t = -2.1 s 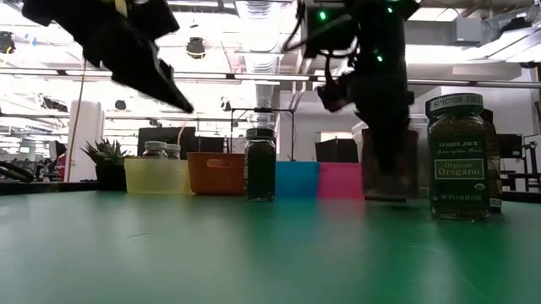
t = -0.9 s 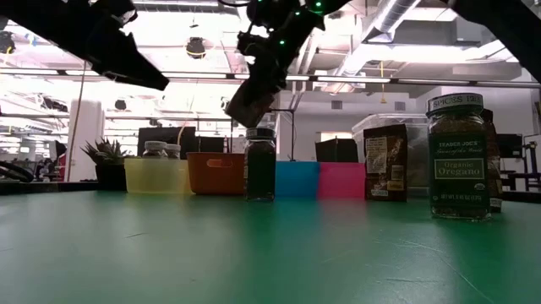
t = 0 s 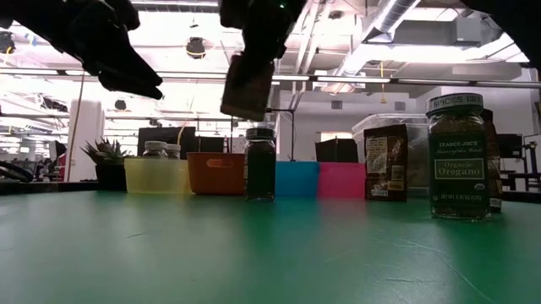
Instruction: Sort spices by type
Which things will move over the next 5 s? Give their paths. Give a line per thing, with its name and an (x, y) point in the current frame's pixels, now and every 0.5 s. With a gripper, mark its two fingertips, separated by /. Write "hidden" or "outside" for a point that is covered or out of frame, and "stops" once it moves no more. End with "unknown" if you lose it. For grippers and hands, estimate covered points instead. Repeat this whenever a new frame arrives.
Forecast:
smoked paprika tin: (248, 87) (249, 121) (244, 133) (235, 128) (242, 157) (243, 171) stops
robot's left gripper: (162, 95)/(162, 84) (161, 119)/(158, 107) (162, 113)/(159, 99) (178, 101)/(172, 83) (179, 108)/(174, 94) (187, 96)/(181, 83) (201, 86)/(196, 69) (251, 102)/(257, 98) (250, 138)/(259, 128) (250, 138)/(258, 128) (253, 159)/(259, 153)
robot's right gripper: (235, 83)/(235, 92) (224, 101)/(224, 112) (230, 157)/(229, 164) (228, 106)/(227, 120) (232, 134)/(227, 144) (237, 110)/(236, 127) (315, 116)/(314, 119) (318, 81)/(328, 87) (316, 75)/(325, 83) stops

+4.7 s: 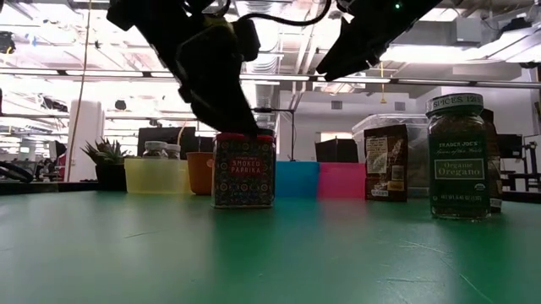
smoked paprika tin: (243, 171) (243, 171) (244, 133) (259, 73) hidden hidden hidden hidden hidden hidden hidden
dark green spice jar: (260, 165) (260, 165) (260, 165) (260, 165) (260, 165) (260, 165) (260, 165) (260, 165) (260, 165) (260, 165) (283, 126)
robot's left gripper: (250, 144)/(257, 134) (251, 160)/(256, 155) (253, 123)/(254, 112) (259, 68)/(264, 59) (235, 130)/(238, 128) (224, 171)/(224, 172) (223, 128)/(226, 128) (257, 112)/(259, 107) (264, 143)/(272, 137) (270, 146)/(275, 144) (292, 113)/(297, 107)
robot's right gripper: (316, 71)/(324, 79) (316, 71)/(324, 80) (320, 77)/(328, 84) (329, 66)/(338, 73) (336, 69)/(342, 75) (334, 65)/(340, 72) (334, 65)/(340, 72) (340, 73)/(346, 79) (349, 66)/(354, 73) (350, 67)/(355, 74) (357, 77)/(366, 83)

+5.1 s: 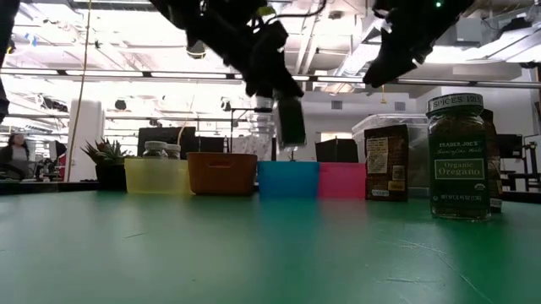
dark green spice jar: (289, 117) (276, 153) (279, 159) (282, 164) (285, 169) stops
organic oregano jar: (458, 157) (458, 157) (458, 157) (458, 157) (458, 157) (458, 157) (458, 157) (458, 157) (458, 157) (457, 157) (422, 150)
robot's left gripper: (295, 102)/(300, 96) (279, 137)/(287, 134) (286, 157)/(296, 156) (296, 125)/(305, 123) (337, 106)/(337, 100) (378, 48)/(389, 20) (352, 35)/(361, 17) (259, 56)/(258, 42) (220, 42)/(217, 26) (211, 43)/(210, 35) (204, 60)/(201, 55)
robot's right gripper: (362, 82)/(370, 86) (358, 74)/(367, 79) (358, 75)/(367, 79) (370, 85)/(377, 87) (396, 95)/(403, 90) (396, 78)/(404, 82) (400, 37)/(395, 55) (388, 27)/(371, 45) (440, 63)/(406, 86) (459, 137)/(425, 139) (443, 162)/(424, 160)

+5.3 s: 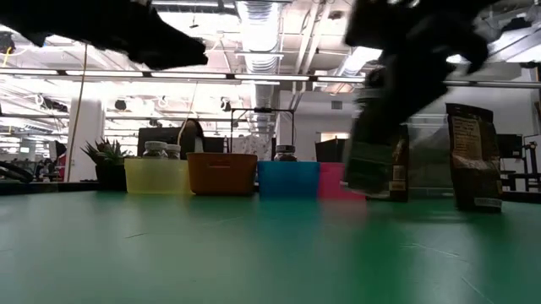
organic oregano jar: (372, 140) (287, 95) (283, 130) (282, 153) (287, 159) (289, 166) stops
brown spice pouch: (386, 163) (386, 163) (386, 163) (386, 163) (386, 163) (386, 163) (386, 163) (386, 163) (373, 152) (351, 134) (329, 116)
robot's left gripper: (207, 58)/(205, 48) (215, 56)/(213, 45) (210, 70)/(212, 62) (209, 74)/(212, 66) (208, 77)/(211, 70) (208, 78)/(210, 70) (207, 84)/(209, 78) (207, 81)/(210, 74) (207, 81)/(210, 75) (205, 86)/(209, 81) (205, 89)/(208, 85)
robot's right gripper: (365, 143)/(356, 144) (281, 95)/(284, 98) (271, 118)/(276, 121) (275, 140)/(280, 140) (283, 147)/(287, 147) (283, 143)/(288, 143) (336, 114)/(339, 119) (382, 121)/(387, 122) (380, 136)/(383, 136) (378, 128)/(378, 128) (338, 85)/(338, 85)

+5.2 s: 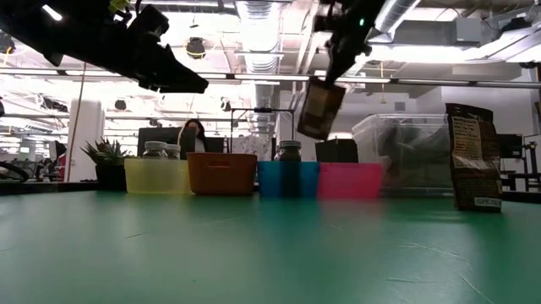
brown spice pouch: (320, 109) (336, 157) (339, 167) stops
brown spice pouch: (474, 158) (474, 158) (474, 158) (474, 158) (474, 158) (474, 158) (474, 158) (472, 158) (451, 147) (385, 105) (347, 126)
robot's left gripper: (205, 89)/(208, 85) (205, 89)/(207, 86) (204, 89)/(207, 86) (204, 92)/(206, 90) (203, 93)/(206, 90) (205, 89)/(206, 85) (205, 88)/(207, 81) (210, 74)/(214, 62) (201, 95)/(204, 82) (208, 76)/(212, 62) (203, 74)/(206, 62)
robot's right gripper: (324, 87)/(324, 87) (332, 134)/(332, 133) (333, 152)/(332, 150) (333, 146)/(331, 138) (339, 114)/(336, 111) (345, 60)/(341, 65) (470, 79)/(447, 88) (466, 125)/(444, 124) (458, 151)/(458, 151) (371, 89)/(371, 89) (340, 122)/(340, 121)

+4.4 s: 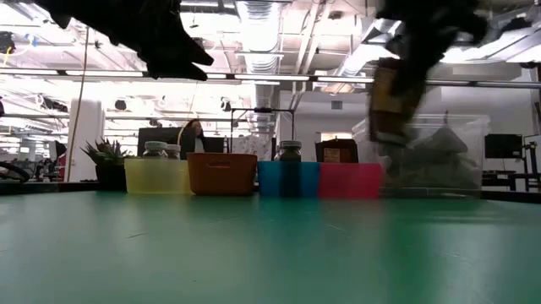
brown spice pouch: (394, 102) (350, 118) (337, 157) (337, 161) (336, 164) stops
robot's left gripper: (207, 76)/(212, 63) (206, 73)/(209, 61) (189, 71)/(189, 58) (175, 76)/(167, 64) (125, 74)/(96, 43) (9, 19)/outside outside outside outside outside (156, 89)/(156, 89)
robot's right gripper: (391, 98)/(391, 98) (344, 111)/(344, 111) (330, 151)/(330, 151) (331, 156)/(331, 154) (323, 99)/(326, 101) (310, 66)/(316, 73) (304, 40)/(313, 51) (290, 49)/(301, 59) (290, 54)/(301, 62) (296, 54)/(307, 62) (343, 66)/(353, 74)

